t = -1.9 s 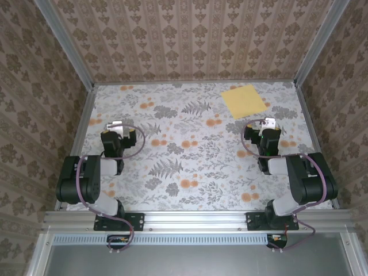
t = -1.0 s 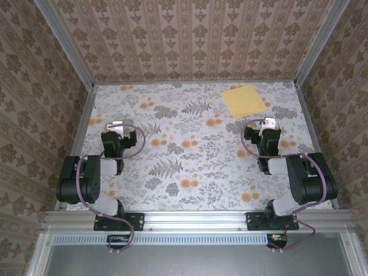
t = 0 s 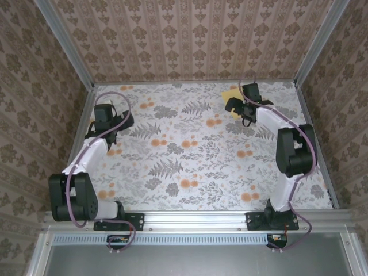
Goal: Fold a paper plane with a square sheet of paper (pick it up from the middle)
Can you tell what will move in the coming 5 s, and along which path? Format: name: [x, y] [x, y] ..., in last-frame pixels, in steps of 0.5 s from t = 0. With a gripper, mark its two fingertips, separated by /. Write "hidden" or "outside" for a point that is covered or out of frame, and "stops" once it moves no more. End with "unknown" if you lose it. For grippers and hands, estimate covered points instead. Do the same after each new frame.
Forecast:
yellow square paper sheet: [243, 101] [243, 101] [241, 103] [219, 136] [214, 139] [218, 145] [225, 162] stops
robot's left gripper: [107, 123]/[127, 116] [121, 127]/[139, 121] [126, 129]/[145, 124] [131, 131]/[149, 126] [137, 131]/[154, 125] [140, 133]/[156, 126] [143, 135]/[159, 128] [144, 137]/[161, 130] stops
robot's right gripper: [231, 107]/[248, 115] [223, 107]/[239, 115] [221, 112]/[236, 120] [202, 151]/[220, 156] [206, 130]/[225, 135] [209, 134]/[228, 139] [220, 157]/[239, 163] [216, 157]/[236, 152] [218, 165]/[236, 159] [217, 167]/[235, 160] [217, 167]/[232, 162]

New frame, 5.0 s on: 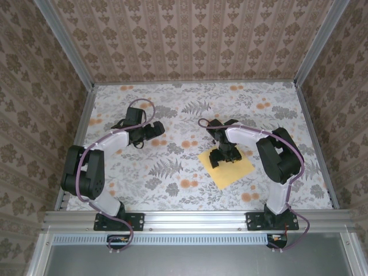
yellow square paper sheet: [225, 162] [228, 161] [230, 160] [230, 160] [230, 160] [220, 158] [207, 154] [197, 152] [202, 154] [206, 156] [207, 157]
robot's left gripper: [144, 138]/[161, 130] [144, 138]/[161, 130] [161, 141]/[177, 135] [165, 145]/[181, 138] [166, 143]/[181, 136] [166, 143]/[181, 137] [167, 142]/[181, 136] [164, 143]/[175, 136] [169, 143]/[179, 137] [177, 147]/[186, 142] [186, 149]/[193, 146]
robot's right gripper: [217, 167]/[232, 162] [218, 165]/[233, 163] [217, 150]/[237, 153] [218, 162]/[238, 160] [218, 162]/[235, 161] [220, 161]/[234, 161] [212, 159]/[220, 161] [193, 149]/[198, 152] [201, 153]/[207, 157] [207, 155]/[214, 157] [207, 157]/[216, 158]

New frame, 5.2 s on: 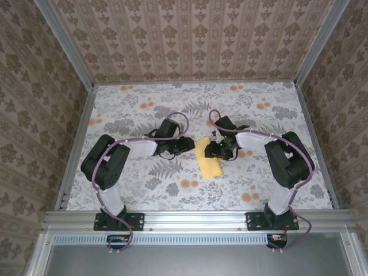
robot's left gripper: [188, 149]/[194, 147] [191, 148]/[195, 146] [188, 147]/[192, 145] [188, 146]/[192, 145] [191, 148]/[195, 146] [195, 149]/[198, 148] [195, 148]/[198, 147] [196, 149]/[198, 148] stops

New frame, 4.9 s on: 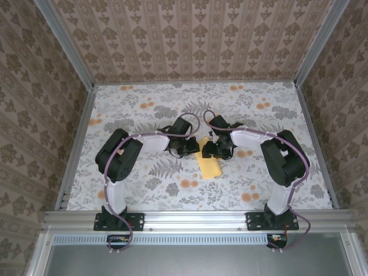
robot's right gripper: [206, 157]/[216, 158] [209, 149]/[218, 151] [203, 148]/[205, 149] [204, 151]/[206, 151] [212, 147]/[213, 148] [206, 145]/[208, 146] [207, 143]/[208, 144] [209, 137]/[211, 138] [208, 154]/[210, 155] [212, 159]/[213, 160] [220, 161]/[221, 162]

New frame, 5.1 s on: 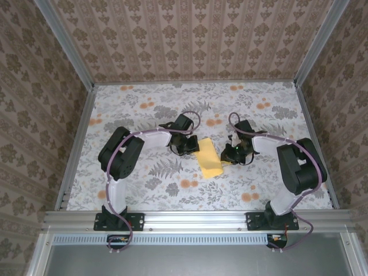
yellow square paper sheet: [208, 158] [208, 158] [208, 158] [208, 158] [206, 158] [205, 159] [187, 152] [181, 150] [182, 150] [184, 152] [186, 154]
robot's left gripper: [196, 153]/[197, 153] [196, 153]/[197, 153] [196, 153]/[197, 153] [197, 153]/[197, 152] [194, 148]/[201, 146] [170, 144]/[180, 139] [145, 152]/[160, 143] [141, 151]/[155, 142] [156, 150]/[165, 146] [179, 157]/[185, 155] [186, 161]/[188, 161]
robot's right gripper: [221, 161]/[223, 161] [211, 159]/[213, 159] [216, 167]/[217, 167] [224, 171]/[225, 172] [221, 159]/[224, 159] [212, 169]/[215, 170] [191, 165]/[193, 166] [180, 147]/[183, 148] [184, 139]/[186, 140] [200, 148]/[203, 149] [198, 156]/[198, 156]

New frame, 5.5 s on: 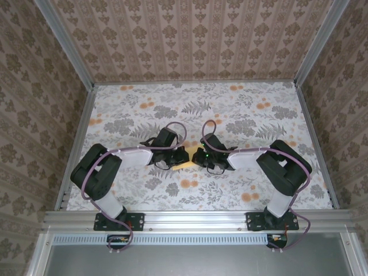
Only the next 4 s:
robot's left gripper: [188, 160]/[188, 160] [187, 164]/[187, 164] [187, 164]/[187, 164] [186, 167]/[186, 166] stops
robot's right gripper: [193, 160]/[193, 160] [192, 163]/[192, 163] [192, 165]/[192, 165] [192, 165]/[192, 165] [192, 164]/[192, 164] [202, 162]/[202, 162] [215, 155]/[215, 155] [200, 162]/[200, 162] [209, 162]/[209, 162]

